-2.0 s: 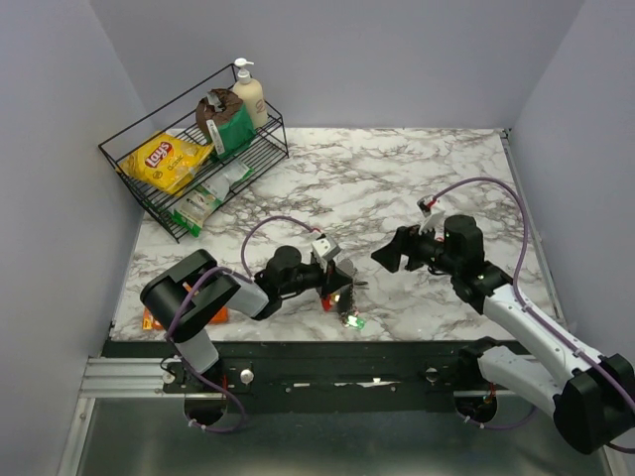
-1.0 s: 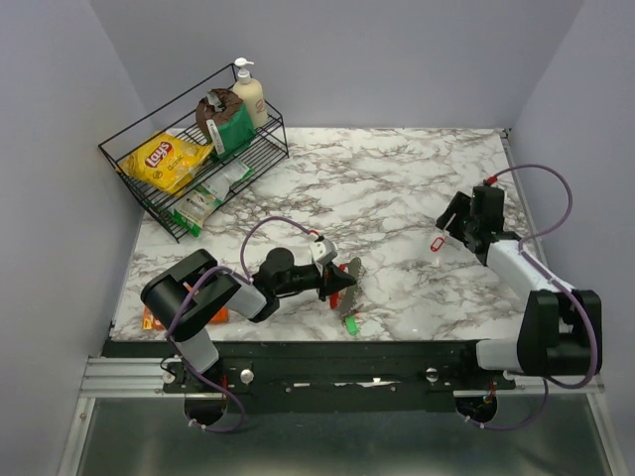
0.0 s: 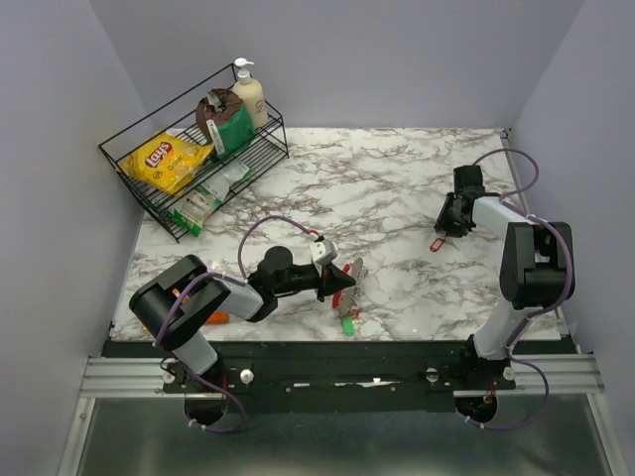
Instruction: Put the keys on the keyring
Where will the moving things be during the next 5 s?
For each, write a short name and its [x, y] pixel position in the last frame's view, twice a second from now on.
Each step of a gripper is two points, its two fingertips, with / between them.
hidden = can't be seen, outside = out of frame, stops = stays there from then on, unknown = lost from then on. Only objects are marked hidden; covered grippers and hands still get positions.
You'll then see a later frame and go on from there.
key with red tag: [439, 242] [439, 242] [440, 241] [445, 239] [443, 245] [443, 245] [443, 245] [443, 245] [442, 245] [428, 241] [407, 254]
robot's right gripper: [439, 230]/[447, 234] [442, 233]/[450, 236] [441, 237]/[447, 240] [438, 238]/[438, 238] [425, 233]/[425, 233] [426, 231]/[441, 234] [432, 236]/[444, 238] [433, 239]/[441, 240] [438, 236]/[438, 236] [421, 236]/[421, 236] [401, 246]/[408, 247]

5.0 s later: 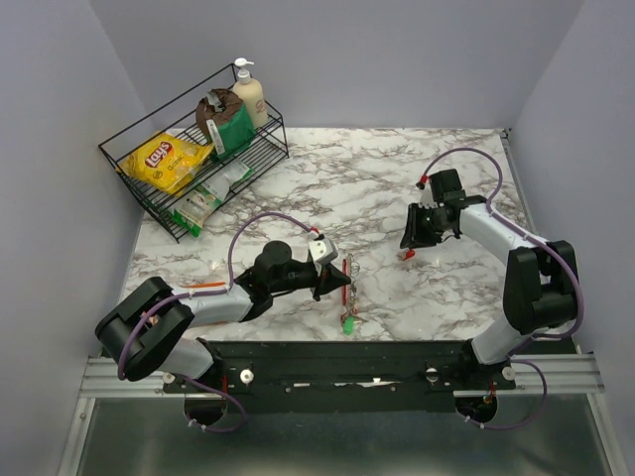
metal keyring holder with red handle: [348, 282] [348, 282] [347, 284] [345, 285] [344, 286] [343, 286] [343, 286] [342, 287] [339, 291] [337, 294] [335, 295]
key with red tag: [407, 254] [405, 256] [404, 257] [403, 257] [399, 256] hidden hidden [392, 256] [384, 263] [365, 282] [357, 297]
robot's right gripper: [401, 246]/[409, 247] [392, 251]/[402, 250] [397, 254]/[410, 255] [400, 255]/[410, 257] [399, 255]/[403, 256] [395, 255]/[398, 256] [395, 255]/[395, 255] [395, 248]/[395, 248] [387, 257]/[387, 257] [369, 276]/[369, 276] [359, 291]/[359, 291]

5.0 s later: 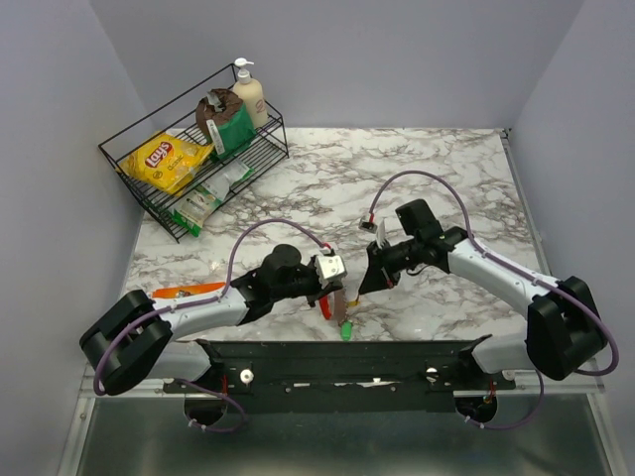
metal keyring holder with red handle: [335, 295] [338, 293] [340, 290] [342, 284] [336, 280] stops
robot's right gripper: [359, 291]/[359, 291] [352, 286]/[352, 286] [350, 286]/[350, 286] [354, 280]/[354, 280] [355, 283]/[355, 283] [354, 284]/[354, 284] [354, 286]/[354, 286] [350, 286]/[350, 286] stops

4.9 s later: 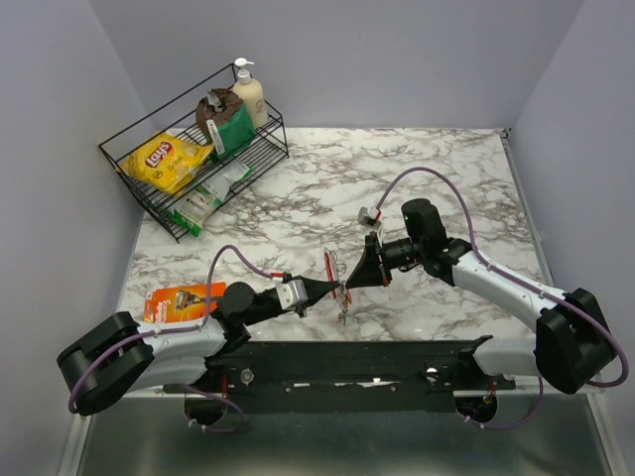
metal keyring holder with red handle: [334, 275] [339, 276] [340, 277] [338, 277] [338, 280] [339, 283] [339, 284] [338, 284] [338, 284] [341, 284] [345, 283]
robot's right gripper: [346, 284]/[346, 284] [346, 287]/[346, 287] [349, 290]/[349, 279] [355, 291]/[355, 271] [362, 298]/[360, 273] [358, 303]/[354, 281] [347, 300]/[346, 289] [347, 300]/[345, 287] [344, 297]/[344, 286] [342, 292]/[342, 292] [344, 289]/[344, 289]

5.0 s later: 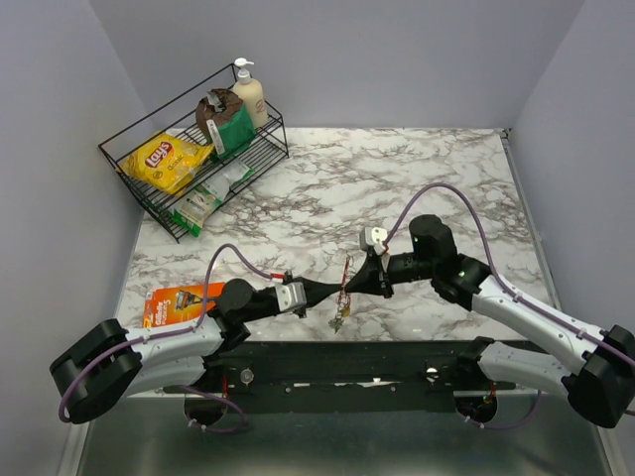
metal keyring holder with red handle: [345, 283] [341, 282] [347, 277] [354, 288] [355, 293] [354, 294] [355, 295] [354, 294] [354, 289] [353, 278] [354, 271]
key with red tag: [347, 298] [348, 298] [351, 294] [359, 305] [361, 310] [360, 311] [361, 312] [358, 310] [357, 305] [360, 294] [362, 287]
robot's left gripper: [344, 288]/[344, 288] [343, 283]/[345, 296] [346, 263]/[353, 293] [345, 269]/[348, 290] [351, 296]/[349, 310] [356, 298]/[355, 304] [358, 300]/[358, 300] [355, 300]/[355, 300] [353, 295]/[353, 295] [355, 282]/[355, 282] [355, 274]/[355, 274]
robot's right gripper: [344, 289]/[344, 289] [343, 285]/[343, 285] [347, 283]/[347, 283] [356, 295]/[356, 295] [358, 299]/[358, 299] [358, 301]/[358, 301] [359, 302]/[359, 302] [361, 305]/[359, 294] [365, 300]/[365, 276] [364, 284]/[371, 261] [365, 276]/[372, 259]

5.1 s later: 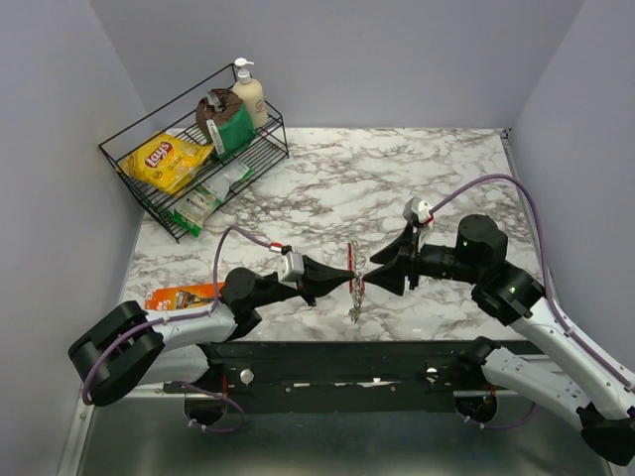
metal keyring holder with red handle: [354, 270] [346, 250] [340, 233] [343, 233] [351, 234] [349, 233] [348, 235] [357, 243] [348, 243] [353, 244] [355, 247]
key with red tag: [362, 286] [354, 268] [351, 253] [353, 250] [354, 251] [356, 249] [355, 254] [354, 259] [359, 260] stops
robot's left gripper: [355, 274]/[355, 274] [340, 253]/[340, 253] [343, 235]/[343, 235] [345, 237]/[345, 237] [347, 236]/[347, 236] [349, 236]/[349, 236] [350, 238]/[350, 238] [355, 239]/[355, 239] [354, 242]/[354, 242] [354, 243]/[354, 243] [356, 248]/[356, 248]
robot's right gripper: [364, 275]/[370, 258] [364, 250]/[368, 238] [359, 242]/[362, 236] [357, 236]/[360, 233] [356, 240]/[359, 235] [357, 238]/[357, 238] [356, 245]/[356, 245] [355, 253]/[355, 249] [369, 268]/[371, 245] [367, 273]/[367, 251] [364, 268]/[364, 249]

